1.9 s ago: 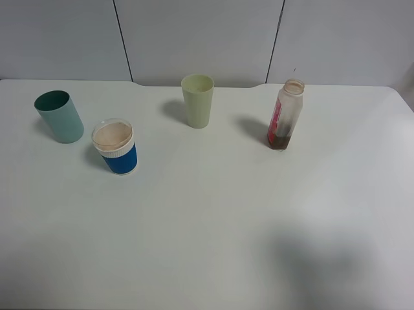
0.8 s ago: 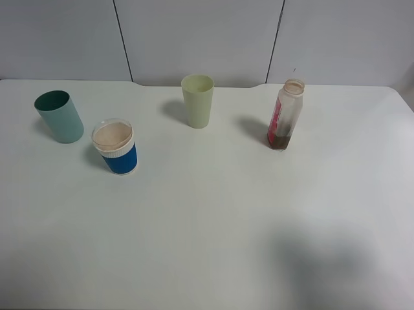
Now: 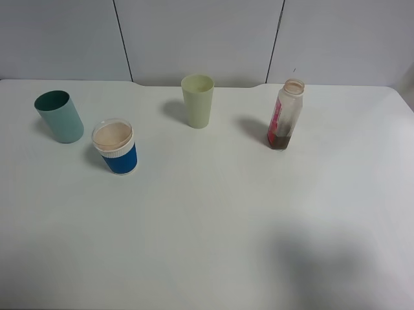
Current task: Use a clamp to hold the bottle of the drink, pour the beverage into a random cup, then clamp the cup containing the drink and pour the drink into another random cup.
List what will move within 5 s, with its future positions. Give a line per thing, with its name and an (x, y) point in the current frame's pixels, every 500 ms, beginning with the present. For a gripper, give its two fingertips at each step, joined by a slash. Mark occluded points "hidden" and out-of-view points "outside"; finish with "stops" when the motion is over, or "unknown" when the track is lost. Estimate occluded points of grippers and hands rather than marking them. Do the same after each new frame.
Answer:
black robot gripper: outside outside outside outside outside outside (374, 82)/(376, 73) (325, 117)/(325, 111) (321, 118)/(321, 112) (309, 124)/(309, 118) (290, 132)/(291, 127)

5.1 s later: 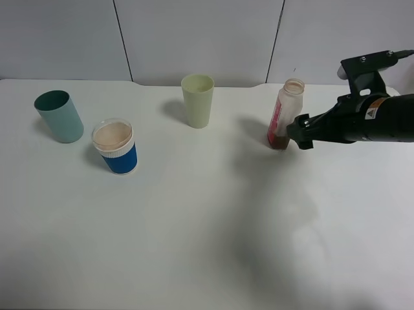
clear drink bottle with pink label: (285, 115) (285, 115) (285, 115) (285, 115) (285, 115) (285, 115) (285, 115) (285, 115) (286, 115) (290, 111) (293, 102)
black robot gripper: (288, 132)/(289, 127) (278, 139)/(280, 134) (276, 138)/(278, 133) (278, 137)/(289, 135) (280, 136)/(301, 136) (280, 134)/(311, 135) (271, 132)/(315, 123) (262, 126)/(304, 118) (262, 116)/(302, 111) (273, 112)/(301, 110) (276, 105)/(304, 102)

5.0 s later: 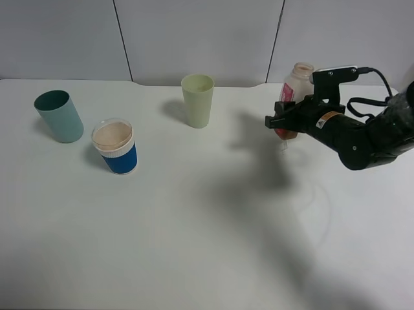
clear drink bottle with pink label: (294, 101) (295, 73) (296, 45) (297, 22) (301, 5) (282, 24) (265, 26) (248, 32) (240, 30) (230, 30) (231, 37)
black robot gripper: (276, 104)/(305, 101) (277, 78)/(306, 74) (278, 51)/(307, 47) (278, 28)/(308, 23) (282, 8)/(310, 3) (269, 34)/(294, 21) (254, 38)/(276, 21) (239, 44)/(258, 24) (233, 42)/(250, 21) (224, 42)/(239, 20) (225, 49)/(238, 25)

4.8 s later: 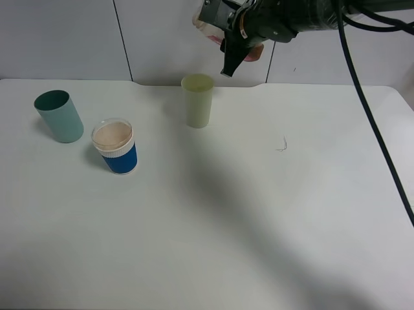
clear drink bottle with pink label: (229, 36) (233, 39) (237, 46) (238, 53) (239, 51) (242, 54) (242, 54) (242, 54) (239, 54) (236, 54) (236, 55)
black robot gripper: (223, 48)/(237, 24) (228, 52)/(240, 27) (232, 59)/(242, 33) (233, 66)/(241, 39) (235, 65)/(241, 37) (238, 68)/(243, 40) (238, 68)/(242, 41) (239, 68)/(241, 40) (236, 68)/(239, 40) (234, 68)/(236, 40) (234, 69)/(234, 42)

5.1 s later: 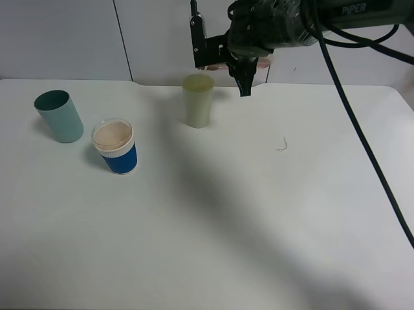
clear drink bottle with pink label: (235, 56) (237, 57) (236, 57) (236, 56) (237, 55) (238, 54) (238, 52) (237, 49) (236, 47) (235, 46) (233, 45)
black robot gripper: (234, 70)/(234, 42) (235, 71)/(234, 43) (236, 71)/(233, 43) (237, 70)/(232, 43) (238, 69)/(233, 42) (240, 68)/(233, 40) (242, 66)/(233, 39) (242, 63)/(231, 37) (241, 61)/(230, 35) (240, 60)/(228, 34) (239, 59)/(226, 33)

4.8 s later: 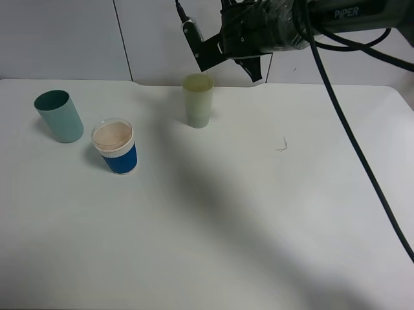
clear drink bottle with pink label: (234, 46) (230, 45) (228, 43) (227, 40) (226, 38) (226, 39) (225, 42) (223, 41) (231, 39) (240, 37) (238, 41)
black robot gripper: (240, 59)/(228, 34) (236, 58)/(224, 32) (235, 57)/(222, 31) (234, 53)/(220, 27) (233, 51)/(219, 26) (233, 52)/(219, 28) (231, 55)/(219, 30) (220, 56)/(225, 27) (224, 51)/(237, 29) (228, 47)/(250, 31) (226, 49)/(250, 36)

